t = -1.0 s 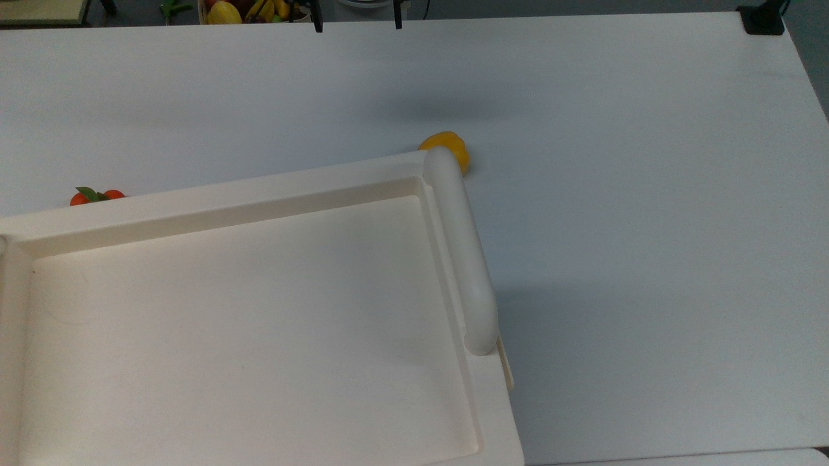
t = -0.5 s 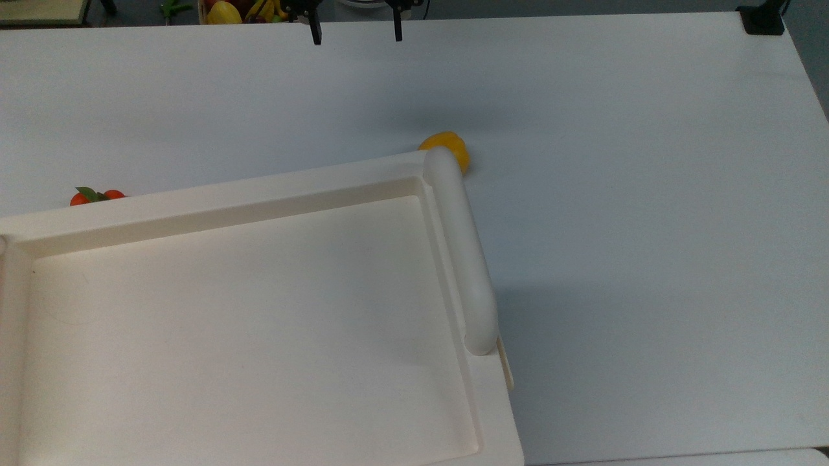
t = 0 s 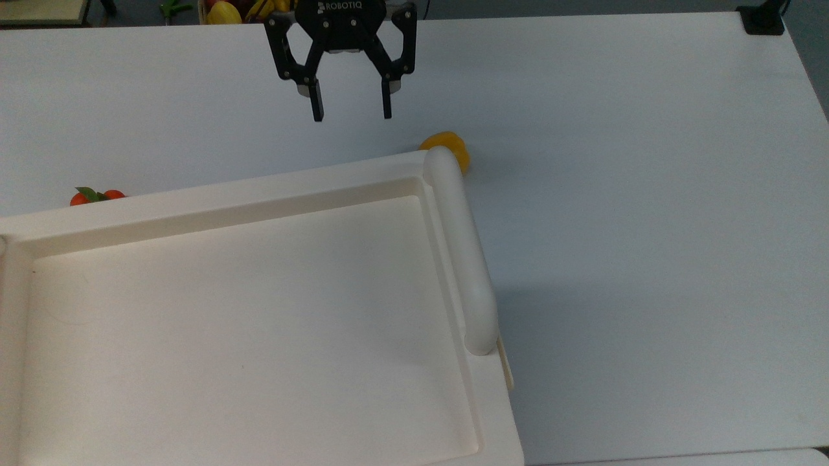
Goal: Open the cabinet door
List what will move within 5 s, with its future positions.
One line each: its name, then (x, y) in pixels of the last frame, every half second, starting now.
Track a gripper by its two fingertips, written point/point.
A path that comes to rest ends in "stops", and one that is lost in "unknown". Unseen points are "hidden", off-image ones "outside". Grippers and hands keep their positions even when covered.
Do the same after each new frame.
cream cabinet door: hidden hidden hidden hidden hidden hidden hidden (233, 192) (192, 170) (144, 157) (106, 155)
gripper: (321, 117)/(387, 114) (330, 177)/(372, 175) (334, 197)/(376, 194) (356, 207)/(396, 204) (360, 217)/(389, 215) (369, 216)/(383, 215) (358, 182)/(371, 181) (324, 128)/(336, 127) (264, 95)/(267, 95) (164, 60)/(192, 61) outside/(183, 1)

